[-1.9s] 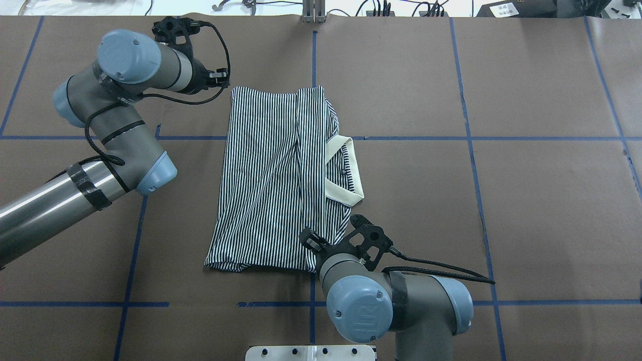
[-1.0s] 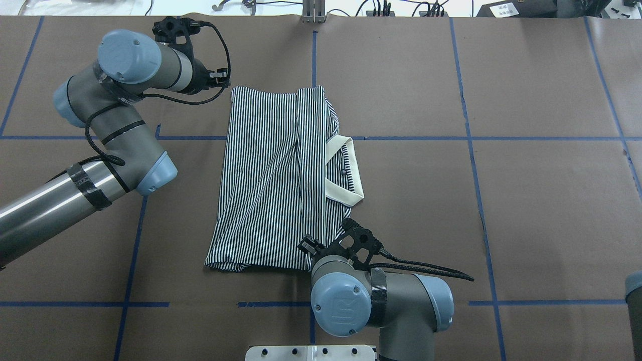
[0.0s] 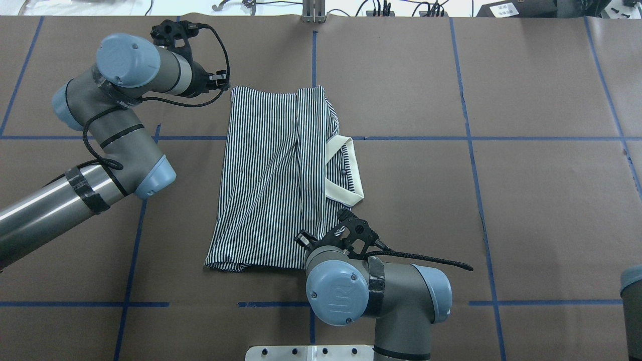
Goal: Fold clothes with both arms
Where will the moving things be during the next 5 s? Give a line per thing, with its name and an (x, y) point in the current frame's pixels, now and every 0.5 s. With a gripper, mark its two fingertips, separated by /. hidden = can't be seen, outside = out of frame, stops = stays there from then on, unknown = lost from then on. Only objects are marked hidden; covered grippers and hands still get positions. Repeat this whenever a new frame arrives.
striped shirt with white collar: (282, 180) (283, 181) (285, 183) (286, 185) (287, 185) (288, 187) (288, 187) (288, 187) (288, 187) (293, 194) (299, 195)
robot's left gripper: (209, 89)/(226, 86) (213, 114)/(231, 109) (201, 193)/(220, 185) (204, 249)/(223, 240) (211, 263)/(226, 256) (218, 263)/(224, 260) (219, 268)/(227, 265) (227, 276)/(236, 272) (234, 277)/(234, 277) (232, 276)/(232, 276) (226, 274)/(226, 274)
robot's right gripper: (319, 246)/(320, 247) (331, 248)/(331, 249) (335, 252)/(336, 253) (337, 252)/(337, 253) (337, 252)/(338, 253) (340, 253)/(341, 253) (340, 253)/(341, 253) (340, 253)/(341, 253) (340, 253)/(341, 253) (342, 258)/(342, 259) (354, 265)/(354, 266)

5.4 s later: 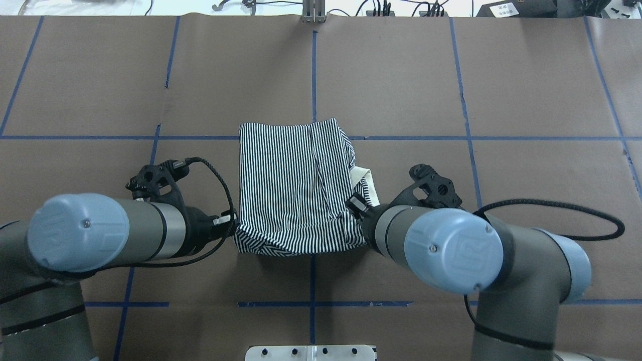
striped shirt with white collar: (301, 189) (304, 172) (302, 166) stops
robot's left gripper: (232, 228)/(232, 228) (232, 156)/(232, 155) (233, 135)/(233, 134) (236, 103)/(239, 102) (232, 88)/(246, 84) (269, 135)/(269, 135) (279, 144)/(279, 144) (266, 109)/(266, 109) (241, 74)/(242, 74) (201, 66)/(201, 66) (191, 70)/(191, 70)
robot's right gripper: (360, 218)/(361, 219) (347, 141)/(347, 142) (339, 118)/(340, 120) (341, 86)/(351, 97) (338, 61)/(362, 89) (352, 86)/(377, 115) (361, 92)/(387, 121) (365, 98)/(391, 126) (346, 125)/(372, 150) (326, 165)/(340, 175) (329, 163)/(329, 163)

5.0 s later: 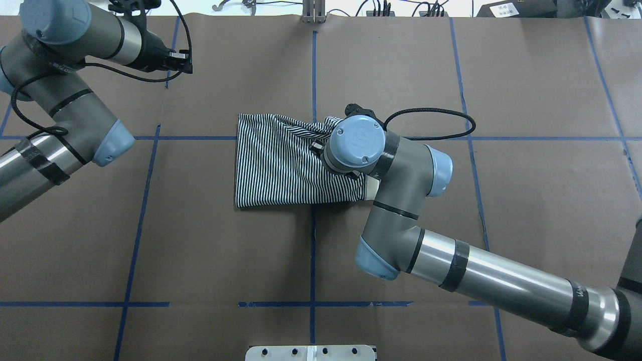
robot's left gripper: (191, 70)/(191, 70) (188, 71)/(189, 71) (184, 74)/(184, 74) (169, 78)/(169, 78) (98, 74)/(98, 74) outside outside outside outside outside outside
robot's right gripper: (329, 164)/(329, 164) (327, 133)/(327, 133) (335, 100)/(335, 100) (369, 76)/(369, 76) (470, 78)/(470, 78) (607, 99)/(607, 99) outside outside outside outside outside

